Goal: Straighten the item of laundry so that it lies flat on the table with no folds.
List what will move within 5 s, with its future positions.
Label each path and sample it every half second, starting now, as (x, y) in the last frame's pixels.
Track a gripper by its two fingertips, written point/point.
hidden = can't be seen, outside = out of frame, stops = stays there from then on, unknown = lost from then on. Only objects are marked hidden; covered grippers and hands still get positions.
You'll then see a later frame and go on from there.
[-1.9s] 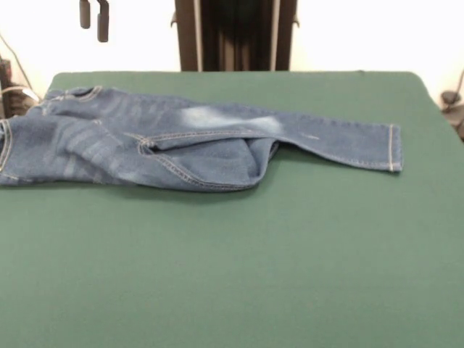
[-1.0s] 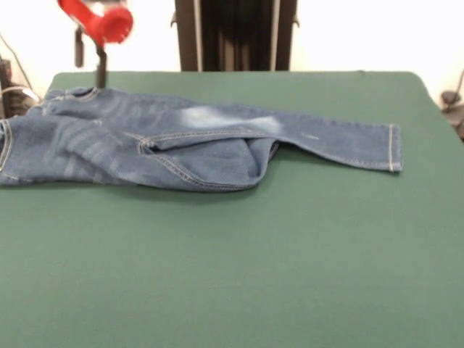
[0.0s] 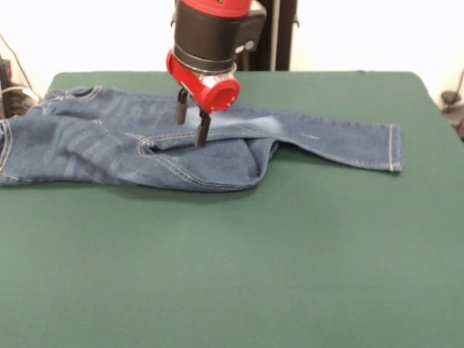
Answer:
gripper: (197, 141)/(182, 124) (198, 150)/(184, 133) (217, 172)/(202, 154) (260, 172)/(244, 155) (290, 168)/(272, 152) (298, 157)/(277, 141) (297, 159)/(275, 143) (261, 172)/(242, 154) (249, 172)/(230, 154) (271, 181)/(250, 164) (276, 189)/(254, 172)

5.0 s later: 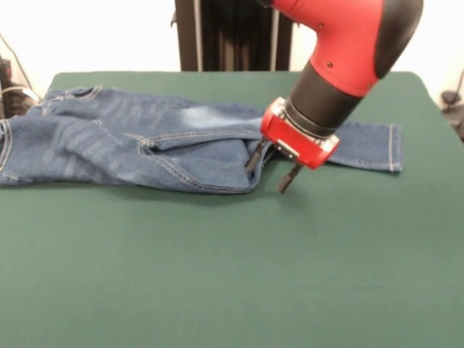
blue jeans: (173, 142) (173, 142) (173, 142) (173, 142) (173, 143) (174, 143) (177, 145) (180, 158) (169, 173) (170, 187) (184, 192)
gripper: (277, 189)/(255, 173) (282, 187)/(260, 170) (275, 176)/(256, 159) (262, 175)/(245, 155) (247, 174)/(239, 165) (247, 175)/(247, 175) (268, 167)/(268, 167) (273, 148)/(273, 148) (186, 203)/(186, 203) (153, 240)/(153, 240) (231, 255)/(231, 255)

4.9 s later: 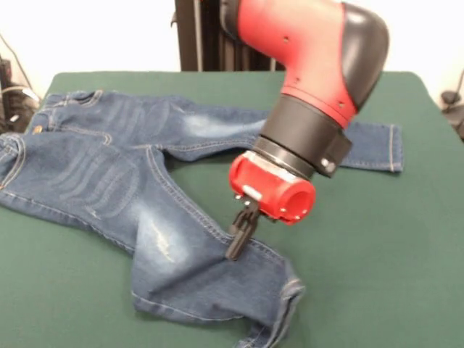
blue jeans: (178, 193) (196, 189) (205, 180) (205, 181) (203, 182) stops
gripper: (217, 257)/(217, 257) (275, 232)/(275, 232) (321, 180)/(321, 180) (340, 184)/(340, 184) (335, 197)/(315, 188) (311, 157)/(288, 142) (309, 125)/(284, 110) (333, 160)/(306, 145) (370, 164)/(346, 147) (404, 162)/(380, 142) (367, 214)/(346, 190)

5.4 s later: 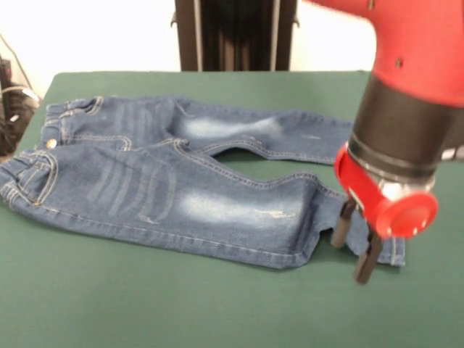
blue jeans: (202, 183) (202, 183) (202, 183) (202, 183) (202, 182) (202, 182) (202, 182) (204, 183) (209, 184) (213, 185) (217, 185)
gripper: (359, 279)/(342, 251) (385, 285)/(373, 257) (407, 266)/(395, 239) (406, 267)/(395, 241) (406, 265)/(395, 239) (401, 255)/(398, 249) (399, 251)/(398, 249) (406, 254)/(406, 252) (438, 261)/(437, 260) (451, 262)/(450, 260) (460, 262)/(459, 261)

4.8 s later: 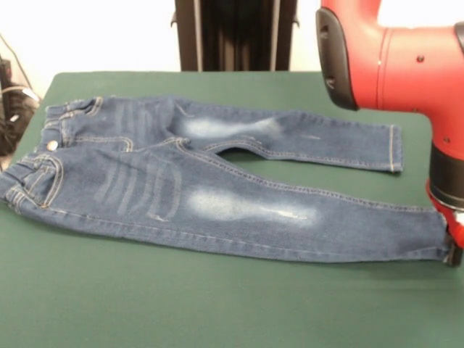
gripper: (459, 262)/(459, 261) (463, 266)/(458, 259) outside/(462, 238) outside (458, 170)/(444, 152) (428, 155)/(416, 139) (397, 151)/(387, 136) (382, 150)/(372, 136) (382, 152)/(377, 144) (382, 150)/(382, 150) (395, 145)/(395, 145)

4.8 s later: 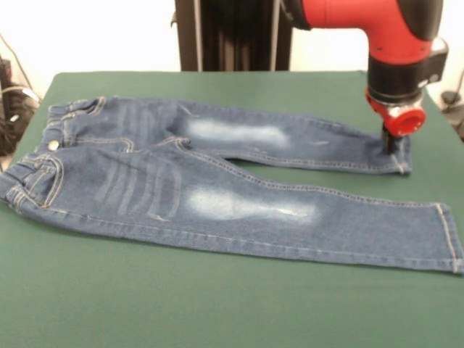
gripper: (383, 151)/(383, 151) (402, 136)/(402, 136) (407, 119)/(407, 119) (388, 122)/(388, 122) (388, 119)/(388, 119) (397, 84)/(397, 84) (386, 82)/(386, 82) (387, 94)/(375, 83) (415, 87)/(401, 77) (440, 109)/(424, 100) (416, 125)/(400, 114)

